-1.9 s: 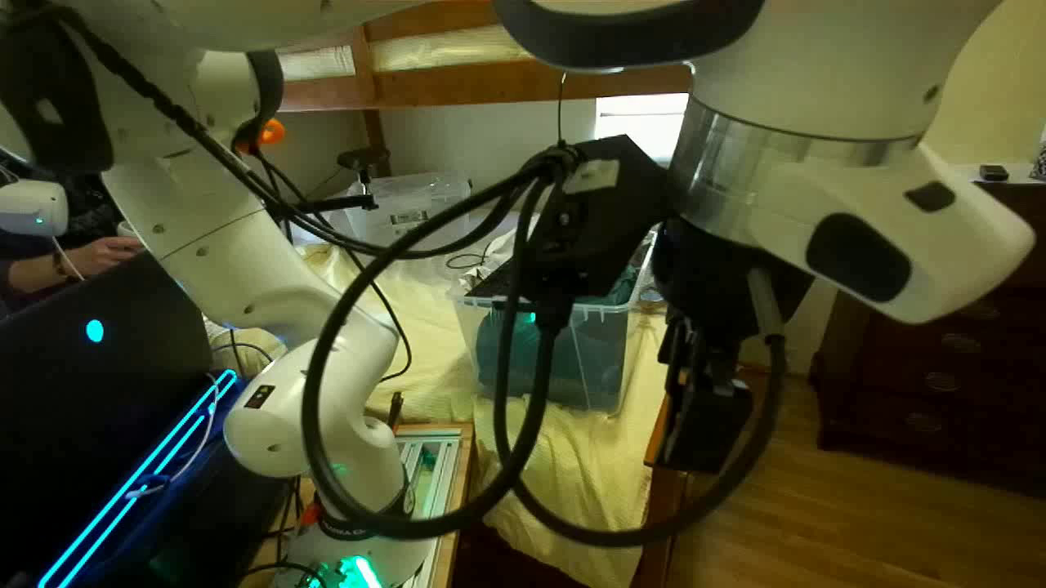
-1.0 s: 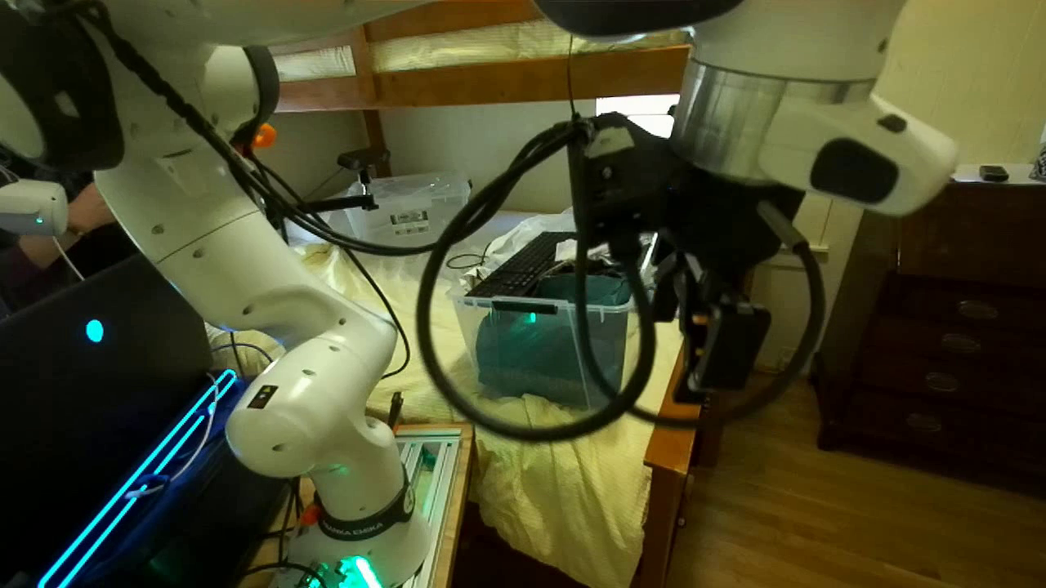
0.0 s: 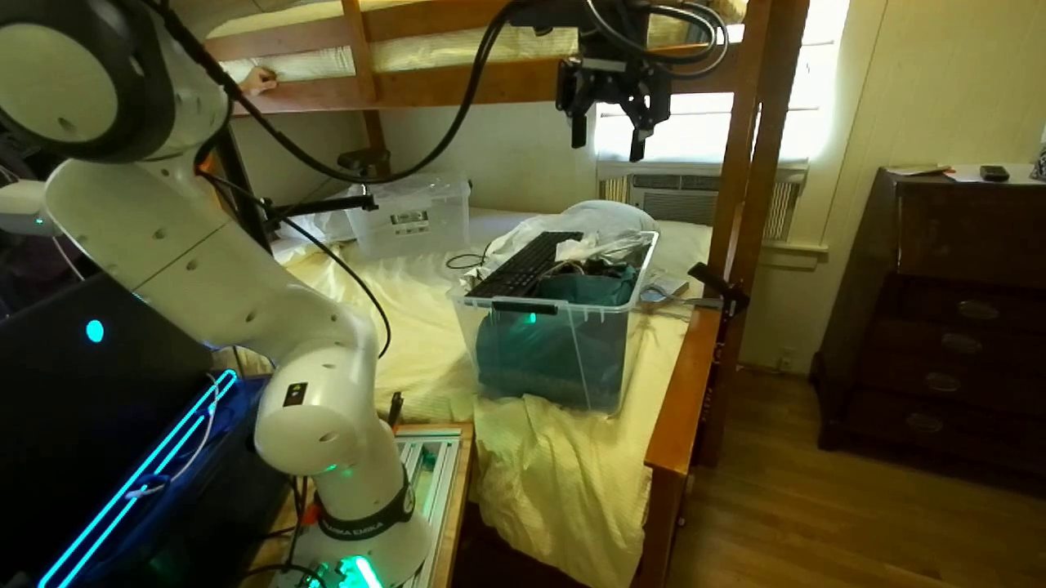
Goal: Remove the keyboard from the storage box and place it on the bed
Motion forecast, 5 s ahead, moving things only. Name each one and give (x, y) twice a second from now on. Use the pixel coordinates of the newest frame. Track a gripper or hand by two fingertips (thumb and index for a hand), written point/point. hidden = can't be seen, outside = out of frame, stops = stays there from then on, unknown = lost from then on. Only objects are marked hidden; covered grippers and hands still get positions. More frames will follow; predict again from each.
human hand on the left: outside outside (95, 238)/(103, 252) (98, 252)/(107, 265) (101, 266)/(111, 278) (99, 270)/(107, 282) outside outside outside outside outside
gripper: (637, 160)/(584, 148) (639, 163)/(586, 151) (627, 152)/(576, 142) (597, 176)/(551, 169) (560, 227)/(519, 214) (555, 230)/(514, 217) (548, 247)/(508, 233) (535, 269)/(497, 254) (536, 294)/(499, 279) (526, 293)/(492, 274) (522, 303)/(490, 283)

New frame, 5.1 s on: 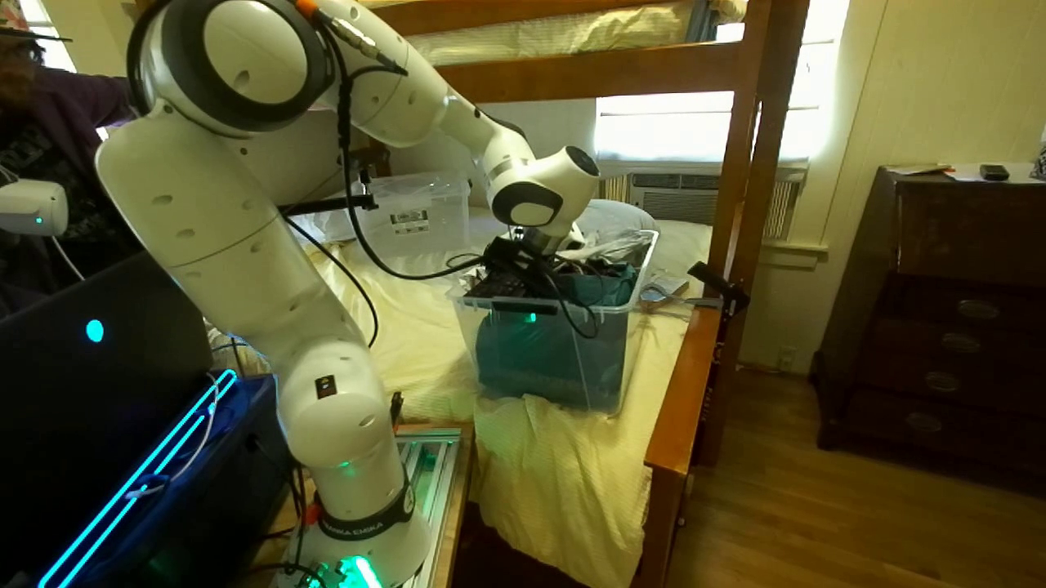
black keyboard: (521, 266) (512, 266) (505, 264) (498, 262) (494, 261) (493, 261) (492, 261) (492, 262) (490, 265) (481, 260) (471, 255)
gripper: (521, 305)/(489, 284) (517, 300)/(489, 281) (511, 282)/(482, 260) (493, 275)/(467, 249) (484, 280)/(460, 250) (469, 293)/(449, 260) (471, 288)/(451, 255) (476, 288)/(461, 266) (474, 279)/(467, 269) (474, 270)/(469, 262) (476, 250)/(469, 243)

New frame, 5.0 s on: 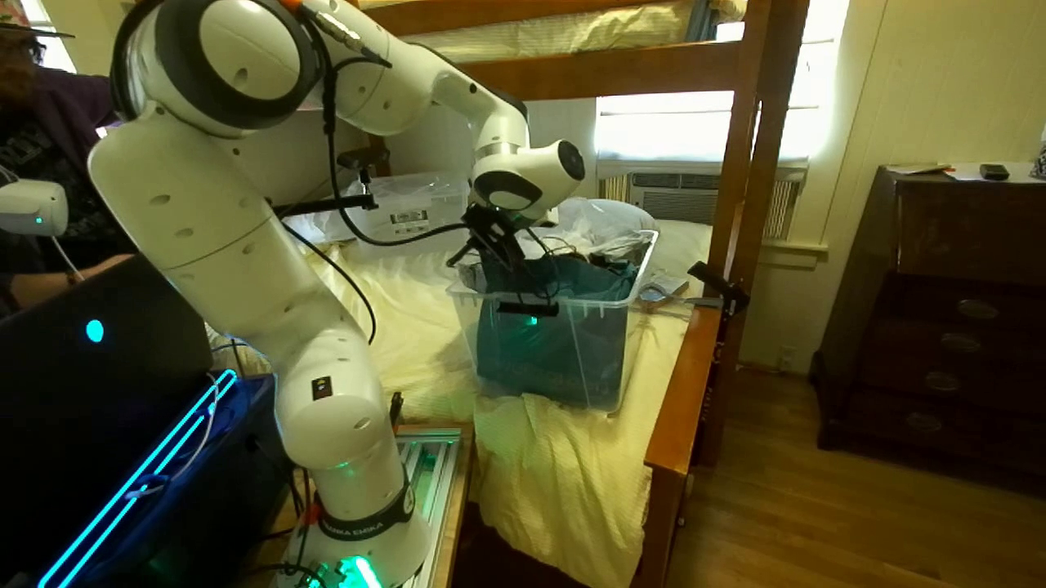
black keyboard: (471, 255) (446, 274) (438, 269) (443, 274) (452, 273) (460, 275) (463, 278) stops
human hand on the left: (131, 255)/(141, 266) (134, 247)/(146, 258) (139, 245)/(154, 255) (157, 221)/(170, 233) (161, 203)/(166, 220) (166, 205)/(171, 222) (154, 224)/(162, 237) (143, 243)/(154, 253) (134, 256)/(147, 265) outside outside
gripper: (476, 250)/(469, 243) (462, 229)/(454, 224) (455, 223)/(446, 219) (464, 226)/(456, 225) (480, 217)/(473, 217) (493, 218)/(487, 217) (507, 204)/(487, 201) (504, 195)/(475, 183) (504, 202)/(474, 187) (514, 214)/(483, 200) (505, 231)/(475, 213)

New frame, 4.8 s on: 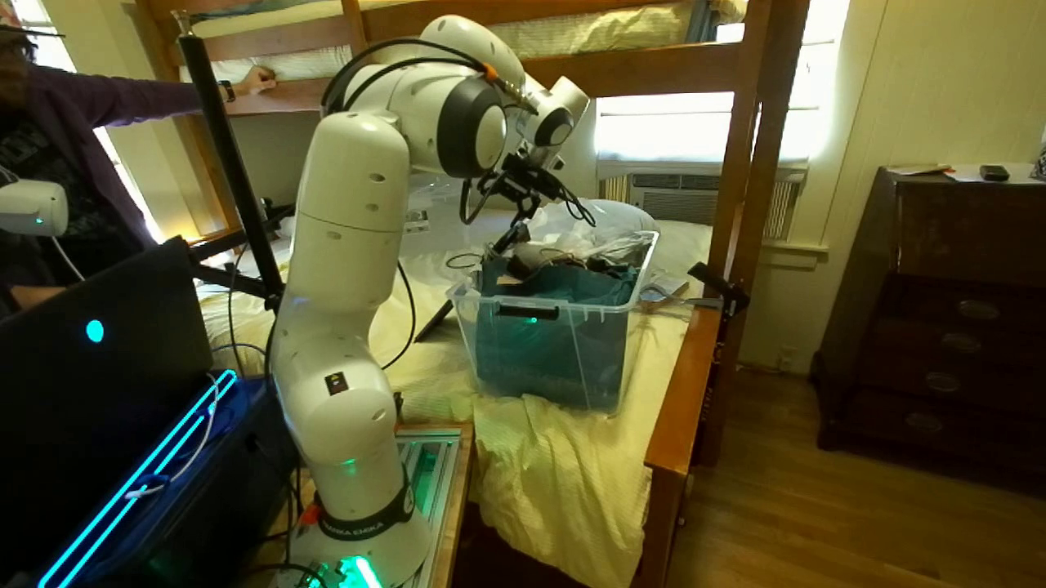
black keyboard: (469, 283) (469, 283) (469, 283) (469, 283) (469, 283) (469, 282) (467, 274) (472, 266) (492, 297) (499, 312) (499, 312)
gripper: (511, 226)/(481, 209) (498, 237)/(469, 219) (510, 222)/(479, 205) (516, 232)/(485, 215) (510, 245)/(486, 231) (504, 246)/(492, 239) (498, 236)/(493, 234) (487, 196)/(481, 195) (486, 177)/(480, 177) (478, 191)/(473, 190) (469, 211)/(466, 210)

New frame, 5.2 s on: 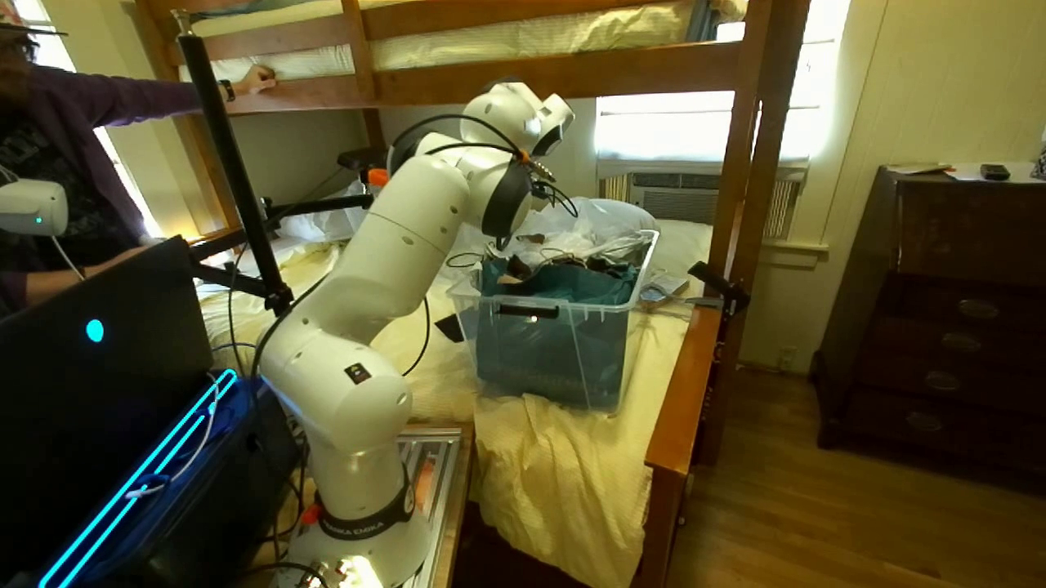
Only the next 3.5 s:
human hand on the left: (141, 248)/(155, 256) outside outside (142, 230)/(151, 245) (166, 199)/(166, 220) (125, 176)/(138, 204) (110, 166)/(134, 193) (113, 167)/(144, 189)
gripper: (473, 214)/(467, 212) (499, 201)/(479, 195) (497, 207)/(469, 195) (496, 210)/(467, 197) (509, 212)/(479, 197) (504, 195)/(472, 179) (491, 178)/(463, 163) unknown

